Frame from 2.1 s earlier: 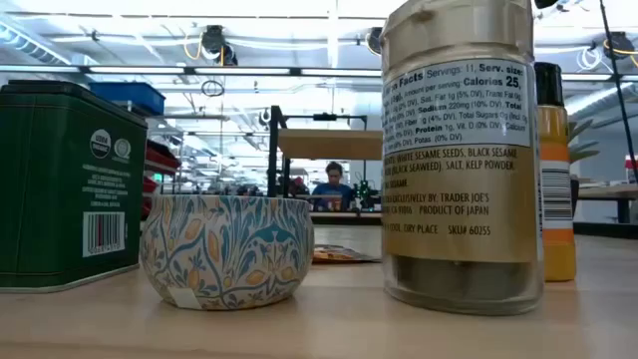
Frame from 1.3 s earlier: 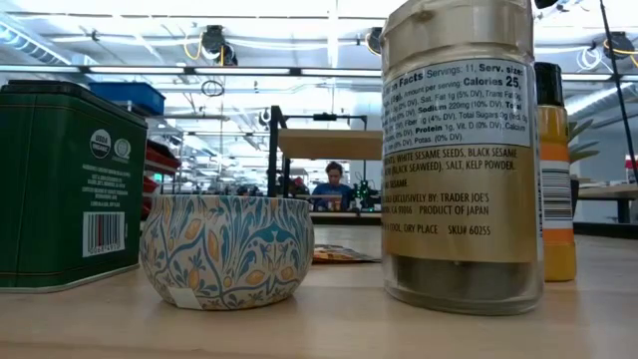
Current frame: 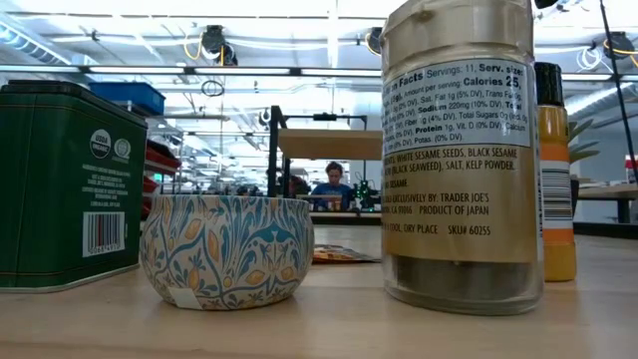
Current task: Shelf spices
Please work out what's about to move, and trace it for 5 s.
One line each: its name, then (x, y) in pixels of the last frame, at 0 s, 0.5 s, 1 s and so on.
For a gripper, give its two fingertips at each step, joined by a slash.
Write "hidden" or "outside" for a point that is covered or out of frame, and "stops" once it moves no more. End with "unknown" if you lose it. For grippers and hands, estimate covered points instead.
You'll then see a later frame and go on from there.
robot's left gripper: outside outside outside outside outside (222, 26)/(221, 23) outside outside outside outside (209, 30)/(197, 2)

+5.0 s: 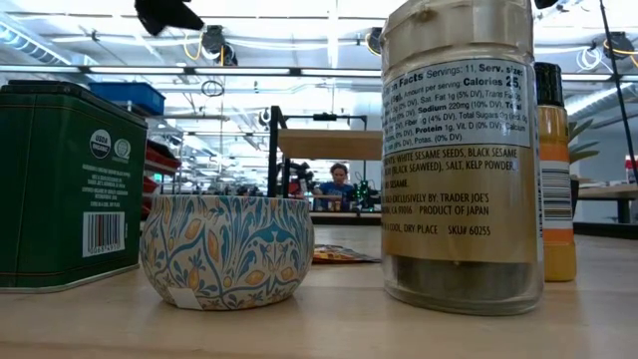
robot's left gripper: (209, 30)/(197, 2) outside outside outside outside outside (169, 4)/outside (171, 13)/outside (174, 23)/outside (183, 21)/outside (187, 15)/outside
robot's right gripper: outside outside outside outside outside outside outside (482, 25)/(482, 25) (542, 52)/(530, 67) outside/(558, 47) (615, 74)/(524, 118)

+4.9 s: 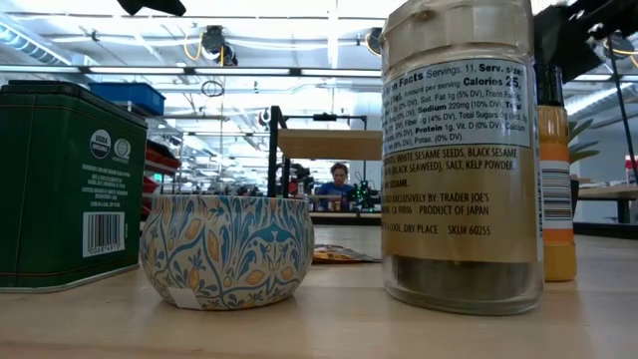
yellow spice bottle with black cap: (546, 173) (540, 171) (539, 171) (530, 163) (529, 127) (531, 35) hidden hidden hidden hidden hidden
robot's left gripper: (187, 15)/outside (188, 16)/outside (195, 20)/outside (197, 19)/outside (197, 19)/outside (197, 19)/outside (201, 13)/outside (207, 5)/outside (211, 11)/outside (215, 4)/outside (216, 2)/outside
robot's right gripper: (626, 70)/(540, 111) (586, 121)/(488, 156) (530, 129)/(452, 161) (490, 135)/(450, 152) (497, 64)/(451, 94) outside outside (437, 30)/(442, 36) (436, 78)/(444, 82) (442, 116)/(452, 120) (453, 112)/(465, 117)

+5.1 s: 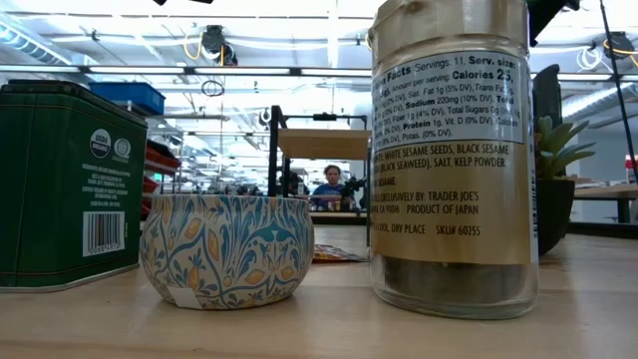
green pepper tin: (64, 185) (64, 185) (64, 185) (64, 185) (64, 185) (64, 185) (64, 185) (68, 186) (79, 186) (90, 186) (98, 186)
robot's left gripper: (217, 1)/outside (217, 1)/outside (212, 4)/outside (182, 7)/outside (134, 0)/outside (53, 10)/outside outside outside outside (40, 94)/outside (63, 115)/outside
robot's right gripper: (453, 112)/(465, 117) (457, 104)/(470, 110) (466, 72)/(476, 82) (482, 29)/(486, 47) (483, 16)/(483, 38) (481, 10)/(477, 37) (475, 4)/(468, 33) (469, 3)/(461, 33) stops

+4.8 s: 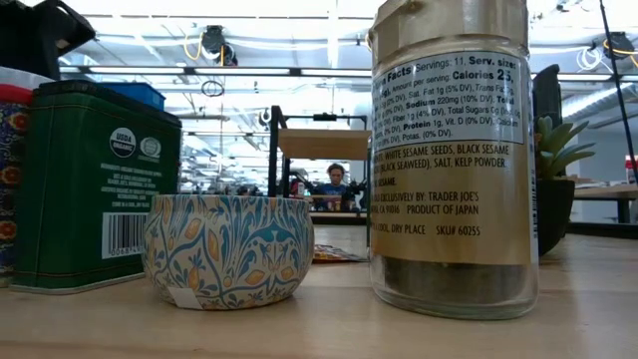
green pepper tin: (97, 186) (101, 186) (106, 186) (117, 186) (122, 186) (123, 186) (119, 185) stops
patterned tin with red lid: (6, 185) (8, 185) (11, 185) (19, 185) stops
seasoning jar with white lid: (20, 162) (26, 164) (32, 164) (51, 135) (88, 109) (180, 113) (264, 186) (296, 221) (297, 221) stops
robot's left gripper: (59, 114)/outside (75, 116)/(7, 101) (77, 113)/(23, 101) (90, 87)/(35, 71) (126, 58)/(85, 44) (190, 14)/(165, 3) outside (285, 78)/(286, 64) (282, 167)/(288, 158) (286, 208)/(296, 205) (289, 193)/(299, 190)
robot's right gripper: (467, 7)/(459, 36) (467, 7)/(460, 36) (467, 7)/(460, 36) (467, 7)/(460, 36) (467, 7)/(459, 36) (467, 8)/(460, 37) (469, 10)/(461, 39) (470, 15)/(460, 43) (473, 21)/(463, 47) stops

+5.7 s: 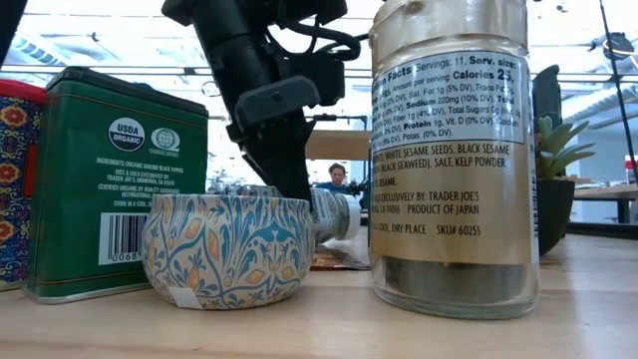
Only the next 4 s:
seasoning jar with white lid: (305, 217) (314, 218) (314, 221) (314, 221) (319, 219) (324, 217) (309, 135) (315, 79) (337, 52)
robot's left gripper: (288, 225)/(297, 234) (315, 193)/(316, 194) (318, 181)/(322, 182) (305, 220)/(318, 232) (303, 243)/(310, 253) (303, 228)/(308, 233) (305, 147)/(311, 148) (316, 92)/(326, 91) (339, 66)/(350, 64)

